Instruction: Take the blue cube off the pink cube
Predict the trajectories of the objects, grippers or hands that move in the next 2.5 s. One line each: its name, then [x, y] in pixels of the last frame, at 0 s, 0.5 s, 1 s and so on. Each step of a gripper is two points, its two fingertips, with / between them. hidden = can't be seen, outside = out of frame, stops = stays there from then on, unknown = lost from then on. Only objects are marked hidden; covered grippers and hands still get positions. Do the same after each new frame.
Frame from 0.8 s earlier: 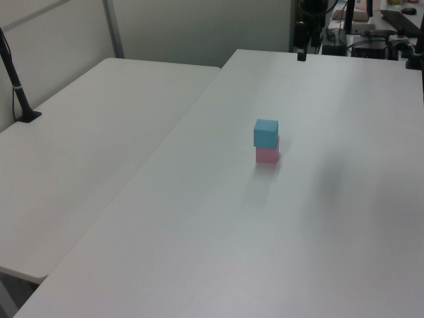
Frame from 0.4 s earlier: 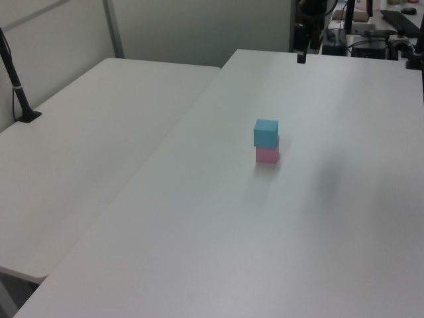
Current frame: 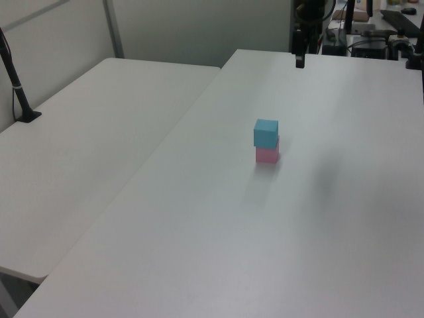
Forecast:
blue cube: [266, 134] [266, 134] [266, 134] [266, 133] [274, 119] [279, 116]
gripper: [312, 54]/[301, 68] [288, 85]/[280, 100] [273, 117]/[266, 133] [267, 129]/[262, 141] [275, 112]/[270, 122] [282, 113]/[276, 124]

